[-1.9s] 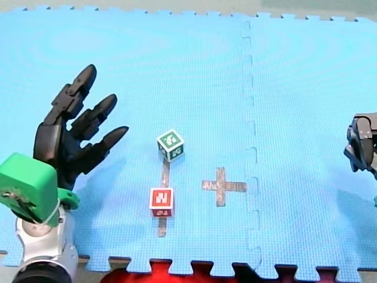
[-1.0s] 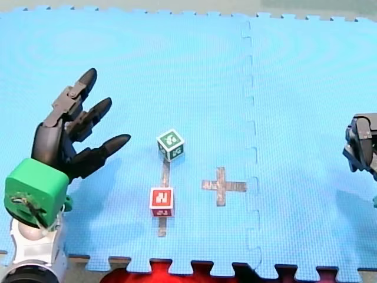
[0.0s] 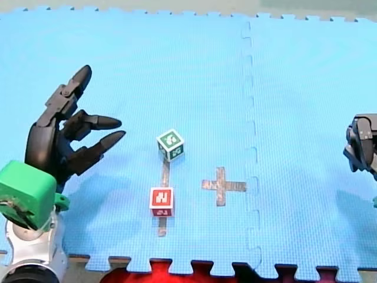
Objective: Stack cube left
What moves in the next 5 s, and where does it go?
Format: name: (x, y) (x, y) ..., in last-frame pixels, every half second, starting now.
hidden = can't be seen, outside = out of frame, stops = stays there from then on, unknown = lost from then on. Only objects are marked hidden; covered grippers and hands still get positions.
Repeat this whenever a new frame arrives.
robot's left hand: (120, 127) (111, 153) (93, 171) (96, 178) (119, 191) (121, 191) (125, 194) (137, 202) (139, 204) (133, 209) (129, 214)
robot's right hand: (337, 137) (336, 137) (333, 138) (333, 137) (333, 135) (333, 135) (333, 134) (333, 134) (335, 132) (340, 130) (341, 128)

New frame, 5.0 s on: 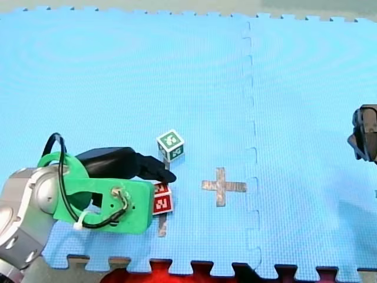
red cube: (160, 199) (158, 199) (158, 206) (158, 206) (159, 205) (164, 205) (166, 206) (177, 208) (179, 208) (180, 200) (179, 200)
robot's left hand: (129, 214) (141, 211) (144, 211) (135, 207) (131, 206) (142, 210) (148, 208) (146, 210) (147, 209) (154, 183) (158, 172)
robot's right hand: (341, 128) (340, 128) (340, 128) (341, 127) (347, 125) (348, 123) (350, 123) (350, 122) (348, 120) (346, 122) (344, 125)

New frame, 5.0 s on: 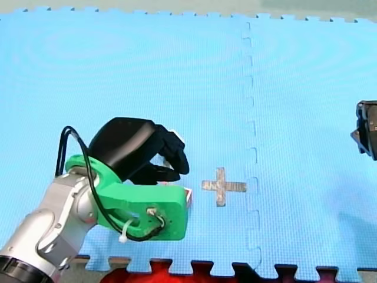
red cube: (179, 200) (179, 200) (179, 200) (179, 200) (179, 201) (178, 202) (180, 203) (183, 200) (190, 194) (211, 173) (221, 169)
robot's left hand: (158, 172) (154, 179) (149, 192) (151, 198) (153, 205) (157, 209) (160, 205) (161, 202) (170, 199) (192, 171) (203, 171)
robot's right hand: (344, 125) (342, 126) (342, 124) (342, 121) (342, 116) (342, 113) (343, 114) (342, 114) (339, 116) (335, 118) (333, 118)

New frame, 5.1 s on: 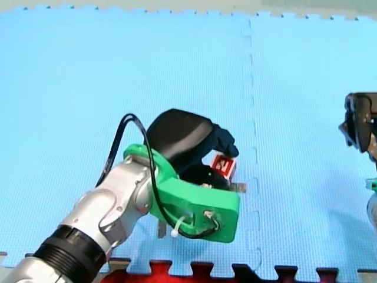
red cube: (223, 169) (223, 179) (220, 179) stops
robot's left hand: (203, 171) (203, 179) (200, 179) (198, 188) (203, 187) (193, 165) (158, 139) (129, 145) (122, 164) (138, 176) (153, 177)
robot's right hand: (333, 117) (332, 114) (333, 115) (335, 117) (335, 117) (332, 120) (335, 121) (337, 121) (336, 122) (339, 123) (340, 124)

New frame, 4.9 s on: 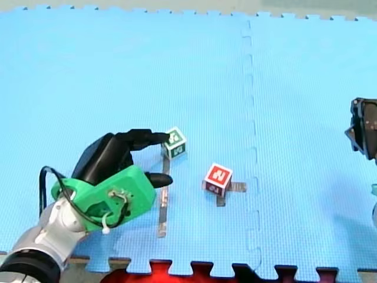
green cube: (174, 143) (183, 142) (183, 142) (183, 142) (183, 142) (186, 143) (188, 144) stops
robot's left hand: (151, 177) (159, 173) (162, 169) (160, 168) (148, 154) (151, 156) (154, 160) (156, 163) (163, 159) (170, 143) (172, 136)
robot's right hand: (340, 123) (340, 126) (340, 129) (338, 132) (336, 133) (335, 138) (334, 140) (334, 145) (335, 147) stops

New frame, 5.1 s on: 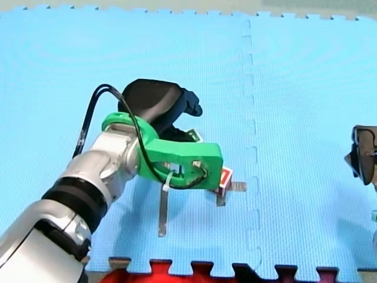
robot's left hand: (173, 136) (171, 143) (169, 149) (168, 150) (170, 147) (171, 144) (178, 122) (179, 107) (178, 108) (174, 155) (171, 172)
robot's right hand: (337, 149) (342, 148) (344, 150) (344, 151) (346, 150) (346, 150) (345, 151) (343, 152) (343, 153) (342, 153) (347, 156)

